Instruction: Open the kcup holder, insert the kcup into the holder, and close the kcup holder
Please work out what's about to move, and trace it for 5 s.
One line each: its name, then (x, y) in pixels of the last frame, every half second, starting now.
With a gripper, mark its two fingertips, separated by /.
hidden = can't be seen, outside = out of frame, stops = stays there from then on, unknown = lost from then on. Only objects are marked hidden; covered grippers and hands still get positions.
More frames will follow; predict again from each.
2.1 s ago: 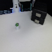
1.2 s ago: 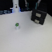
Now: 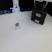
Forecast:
black k-cup holder drawer with silver handle: (39, 13) (39, 13) (39, 13) (39, 13) (39, 13) (39, 14) (39, 16) (38, 17) (38, 18) (38, 18) (38, 18)
robot gripper with teal finger pads: (35, 8)/(43, 10) (36, 10)/(43, 13) (36, 13)/(42, 16) (35, 16)/(41, 18) (35, 16)/(41, 18) (35, 17)/(40, 19) (34, 19)/(40, 22) (34, 21)/(40, 24) (33, 23)/(39, 25) (33, 23)/(39, 26) (33, 23)/(39, 26)

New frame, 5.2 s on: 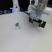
robot gripper with teal finger pads: (32, 23)/(39, 27) (32, 24)/(39, 27) (32, 24)/(39, 27) (31, 22)/(39, 26) (28, 20)/(35, 25) (25, 19)/(30, 24) (22, 17)/(26, 23) (19, 20)/(21, 25) (17, 22)/(17, 28) (17, 25)/(17, 30) (17, 26)/(17, 30)

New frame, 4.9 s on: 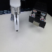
white k-cup with green lid: hidden hidden (19, 21) (21, 16) (25, 12) (28, 10) (31, 8) (35, 8) (38, 9) (39, 11) (39, 12)
robot gripper with teal finger pads: (17, 26)/(17, 31) (18, 24)/(18, 27) (18, 21)/(19, 23) (21, 15)/(22, 17) (23, 11)/(25, 13) (26, 9)/(29, 10) (29, 7)/(33, 9) (33, 7)/(36, 9) (36, 8)/(40, 9) (37, 10)/(41, 11) (37, 11)/(41, 12)

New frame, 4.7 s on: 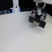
white k-cup with green lid: (39, 11) (39, 13) (38, 15) (38, 16) (38, 16) (38, 16) (38, 16) (38, 16) (38, 16) (38, 16) hidden
robot gripper with teal finger pads: (37, 10)/(41, 11) (37, 12)/(41, 13) (36, 14)/(40, 15) (36, 15)/(41, 16) (35, 13)/(43, 15) (35, 11)/(43, 12) (33, 11)/(42, 13) (31, 13)/(40, 15) (30, 15)/(39, 17) (30, 17)/(39, 19) (31, 20)/(40, 22)

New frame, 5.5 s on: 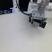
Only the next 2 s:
black k-cup holder drawer with silver handle: (38, 19) (38, 17) (39, 16) (39, 14) (39, 13)
robot gripper with teal finger pads: (32, 24)/(41, 26) (34, 23)/(42, 24) (35, 21)/(42, 21) (36, 18)/(42, 18) (37, 16)/(42, 16)

